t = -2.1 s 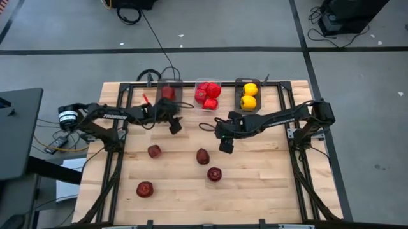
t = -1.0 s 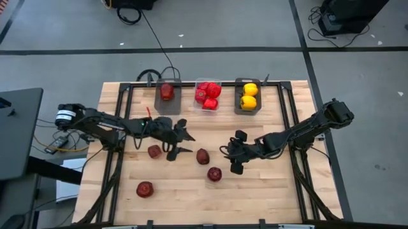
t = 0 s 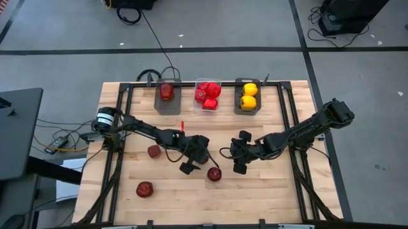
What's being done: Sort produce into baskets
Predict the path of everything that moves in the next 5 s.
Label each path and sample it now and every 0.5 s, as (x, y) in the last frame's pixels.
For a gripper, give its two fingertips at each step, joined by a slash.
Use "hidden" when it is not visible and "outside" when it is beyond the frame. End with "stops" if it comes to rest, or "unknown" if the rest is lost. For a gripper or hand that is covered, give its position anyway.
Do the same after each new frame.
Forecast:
dark red apple: (203, 156) hidden hidden hidden hidden hidden hidden hidden (173, 116) stops
dark red apple: (167, 92) (167, 92) (167, 92) (167, 92) (167, 92) hidden hidden hidden (169, 101) stops
grey plastic basket: (168, 97) (168, 97) (168, 97) (168, 97) (168, 97) (168, 97) (168, 97) (169, 99) (169, 106) stops
robot's left gripper: (210, 154)/(201, 168) (213, 153)/(206, 168) (210, 153)/(207, 161) (207, 146)/(205, 155) (194, 115)/(196, 125) (180, 95)/(185, 102) (169, 88)/(176, 94) (164, 96)/(174, 105) (167, 114)/(172, 123) (166, 124)/(171, 134) (159, 150)/(163, 161)
robot's right gripper: (229, 157)/(231, 149) (229, 156)/(231, 148) (229, 154)/(231, 146) (227, 152)/(229, 144) (225, 150)/(227, 142) (225, 149)/(227, 141) (222, 146)/(225, 138) (222, 144)/(225, 136) (222, 132)/(226, 125) (219, 135)/(224, 128) (222, 141)/(225, 133)

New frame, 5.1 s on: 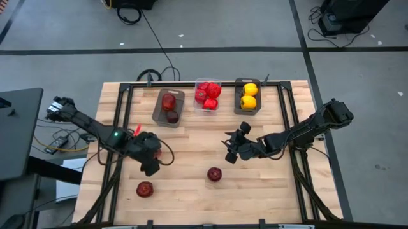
dark red apple: (154, 151) (154, 151) (154, 151) hidden hidden hidden hidden hidden hidden hidden (162, 114)
robot's left gripper: (159, 151)/(162, 162) (156, 147)/(162, 160) (153, 145)/(160, 158) (154, 147)/(161, 160) (157, 143)/(162, 151) (161, 119)/(167, 128) (155, 101)/(163, 108) (159, 105)/(169, 114) (159, 102)/(170, 110) (163, 127)/(171, 136) (141, 167)/(152, 174)
robot's right gripper: (222, 141)/(225, 133) (222, 141)/(226, 133) (222, 141)/(225, 133) (222, 141)/(225, 134) (222, 141)/(225, 134) (222, 142)/(226, 134) (223, 142)/(227, 135) (225, 143)/(228, 135) (225, 143)/(228, 135) (228, 137)/(232, 130) (230, 141)/(235, 135)

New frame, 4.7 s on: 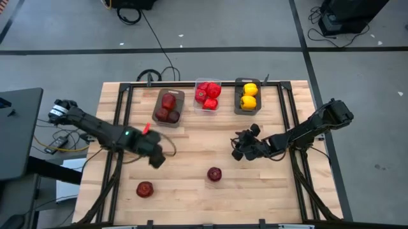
dark red apple: (145, 190) (145, 190) (145, 190) hidden hidden hidden hidden hidden (172, 105) (177, 101) (175, 101)
robot's left gripper: (153, 147)/(161, 157) (139, 178)/(150, 184) (138, 184)/(149, 190) (142, 181)/(152, 188) (140, 186)/(152, 197) (148, 175)/(159, 182) (160, 140)/(170, 150) (169, 100)/(179, 109) (176, 101)/(185, 109) (176, 92)/(186, 101) (174, 93)/(185, 102)
robot's right gripper: (230, 139)/(235, 133) (229, 144)/(233, 137) (230, 146)/(233, 139) (229, 150)/(233, 141) (229, 152)/(233, 141) (229, 151)/(233, 141) (229, 150)/(233, 142) (229, 151)/(233, 142) (230, 150)/(235, 142) stops

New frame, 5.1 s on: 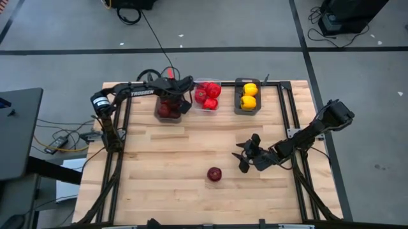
robot's left gripper: (172, 96)/(182, 104) (165, 95)/(176, 104) (163, 94)/(174, 104) (165, 95)/(174, 106) (159, 90)/(170, 101) (182, 109)/(190, 124) (223, 160)/(224, 179) (219, 164)/(221, 182) (216, 163)/(218, 179) (210, 153)/(215, 165) (188, 117)/(195, 127)
robot's right gripper: (232, 153)/(236, 145) (232, 154)/(236, 145) (231, 154)/(237, 144) (231, 155)/(237, 144) (231, 155)/(237, 144) (232, 158)/(237, 148) (234, 162)/(238, 152) stops

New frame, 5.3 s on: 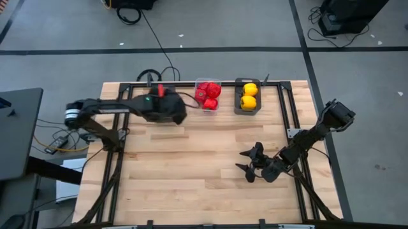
robot's left gripper: (169, 98)/(179, 106) (163, 99)/(173, 104) (161, 102)/(173, 110) (154, 91)/(167, 99) (166, 105)/(172, 115) (163, 115)/(164, 118) (159, 116)/(159, 116) (153, 116)/(153, 116) (153, 117)/(153, 118) (154, 118)/(154, 118) (157, 121)/(157, 121)
robot's right gripper: (235, 164)/(240, 153) (236, 164)/(240, 153) (236, 162)/(240, 152) (234, 159)/(239, 149) (233, 141)/(233, 138) (236, 120)/(236, 120) (241, 117)/(241, 117) (246, 114)/(246, 114) (253, 124)/(253, 124) (256, 126)/(256, 126) (254, 129)/(254, 129)

